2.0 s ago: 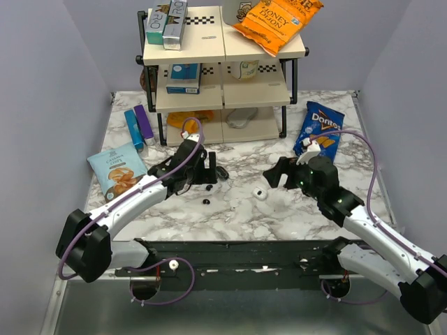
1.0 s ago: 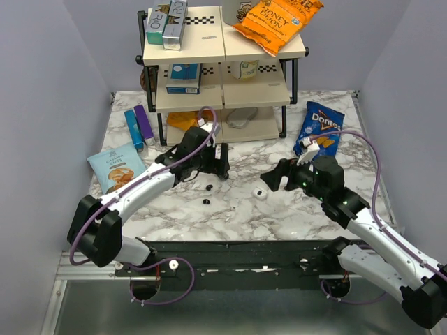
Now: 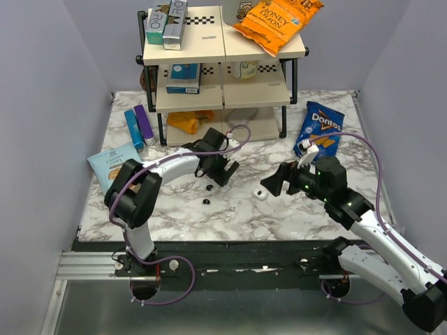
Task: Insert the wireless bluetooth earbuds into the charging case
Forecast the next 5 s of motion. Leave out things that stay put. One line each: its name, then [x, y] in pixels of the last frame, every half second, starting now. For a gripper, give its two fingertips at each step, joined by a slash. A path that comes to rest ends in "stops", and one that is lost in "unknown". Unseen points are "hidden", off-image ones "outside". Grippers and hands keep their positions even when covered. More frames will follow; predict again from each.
black charging case: [222, 172] [222, 172] [222, 172] [222, 172] [229, 180] [234, 184] [232, 178] [232, 181] stops
robot's left gripper: [212, 170]/[227, 182] [214, 166]/[228, 180] [215, 167]/[228, 179] [217, 168]/[227, 178] [220, 162]/[231, 172] [233, 175]/[244, 189] [228, 169]/[240, 185] [230, 173]/[241, 189] stops
robot's right gripper: [262, 181]/[278, 175] [262, 181]/[278, 176] [262, 182]/[278, 177] [262, 183]/[279, 178] [263, 175]/[280, 169] [254, 177]/[270, 170] [242, 184]/[258, 173] [233, 181]/[248, 170] [232, 180]/[247, 170] [235, 175]/[251, 165] [234, 175]/[243, 169]

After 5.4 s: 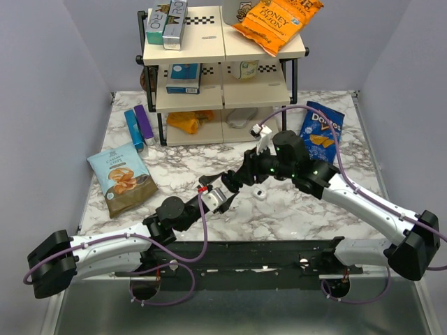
black charging case: [232, 181] [234, 180] [237, 178] [241, 175] [244, 176] [241, 178] [237, 179] [235, 180] [234, 180] [233, 181] [227, 185]
robot's left gripper: [227, 174]/[239, 190] [227, 174]/[239, 189] [228, 168]/[245, 188] [225, 172]/[242, 192] [226, 160]/[237, 181] [237, 176]/[241, 195] [238, 178]/[241, 193] [238, 179]/[240, 189] [237, 179]/[241, 193] [239, 186]/[240, 191] [234, 186]/[236, 192]
robot's right gripper: [233, 177]/[240, 172] [236, 175]/[236, 175] [239, 173]/[239, 173] [245, 165]/[245, 165] [249, 166]/[249, 166] [243, 170]/[243, 170] [239, 171]/[239, 171] [235, 174]/[235, 174] [234, 173]/[234, 173] [234, 174]/[234, 173] [234, 174]/[244, 160]

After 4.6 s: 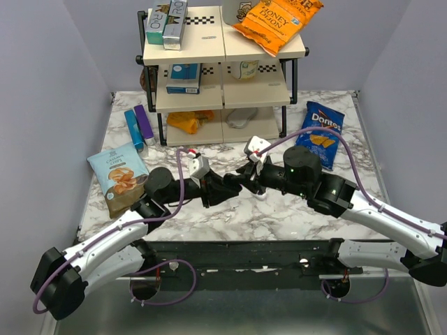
black charging case: [233, 181] [226, 186] [198, 179] [179, 177] [175, 178] [174, 179] [175, 179] [176, 179] [194, 177] [239, 165] [243, 180]
black earbud: hidden hidden [206, 202] [206, 202] [206, 202] [206, 202] [206, 202] [208, 199] [230, 171] [252, 186] [255, 187]
robot's left gripper: [237, 186]/[239, 191] [232, 189]/[234, 194] [205, 180]/[209, 184] [184, 178]/[189, 179] [180, 179]/[185, 179] [180, 179]/[185, 180] [180, 179]/[185, 180] [180, 180]/[185, 180] [199, 179]/[204, 181] [245, 169]/[246, 174] [248, 187]/[247, 192]
robot's right gripper: [233, 177]/[236, 171] [240, 166]/[252, 154] [232, 190]/[240, 184] [211, 200]/[216, 194] [203, 200]/[208, 193] [203, 201]/[207, 196] [205, 202]/[208, 199] [209, 200]/[209, 200] [234, 172]/[234, 172] [256, 187]/[256, 187] [259, 187]/[259, 187]

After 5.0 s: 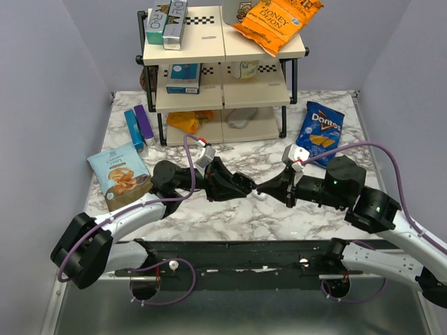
black charging case: [244, 181] [241, 185] [240, 186] [239, 185] [239, 184] [237, 181] [218, 182] [208, 184] [203, 183] stops
black earbud: [255, 187] [250, 190] [248, 191] [247, 190] [245, 189] hidden hidden hidden hidden hidden hidden
robot's left gripper: [248, 187]/[247, 193] [246, 192]/[245, 197] [245, 192]/[244, 197] [245, 192]/[244, 197] [245, 190]/[244, 196] [242, 187]/[242, 192] [225, 186]/[227, 191] [215, 188]/[217, 193] [210, 186]/[213, 191] stops
robot's right gripper: [258, 186]/[258, 186] [251, 190]/[251, 190] [249, 192]/[249, 192] [247, 190]/[247, 190] [245, 189]/[246, 188] [259, 185]/[266, 173] [242, 190]/[250, 184] [209, 178]/[216, 173] [209, 185]/[213, 182] [203, 192]/[203, 192] [208, 191]/[208, 191]

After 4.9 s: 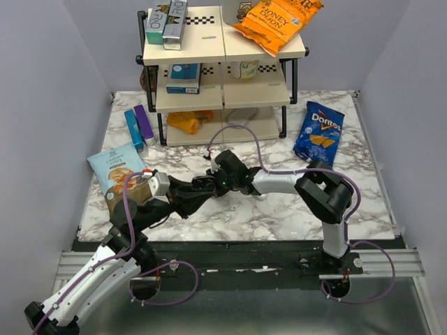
robot's right gripper: [207, 193]/[207, 193] [215, 187]/[215, 187] [222, 186]/[223, 186] [209, 182]/[213, 179] [207, 185]/[212, 181] [208, 184]/[213, 181] [211, 183]/[215, 180] [210, 183]/[217, 178] [203, 188]/[210, 183] stops

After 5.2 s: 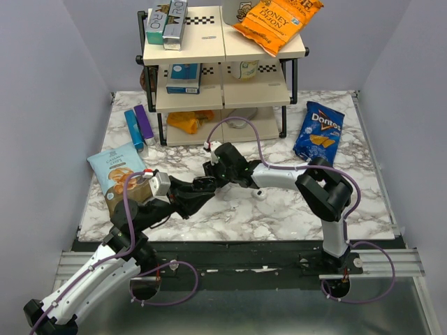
black charging case: [204, 183] [204, 183] [204, 183] [204, 183] [210, 182] [223, 184] [235, 189] stops
black earbud: hidden hidden hidden hidden [243, 177] [255, 189] [247, 196] [239, 200] [237, 198] hidden hidden
robot's left gripper: [212, 187]/[214, 192] [212, 187]/[214, 192] [212, 187]/[214, 192] [212, 186]/[214, 192] [214, 185]/[217, 190] [233, 193]/[234, 199] [240, 196]/[240, 203] stops
robot's right gripper: [206, 184]/[212, 180] [208, 182]/[214, 179] [215, 181]/[217, 180] [223, 182]/[225, 181] [246, 176]/[247, 173] [258, 195]/[258, 191] [248, 199]/[248, 195] [238, 202]/[238, 198] [236, 197]/[236, 194] [233, 196]/[234, 193] [233, 194]/[234, 191]

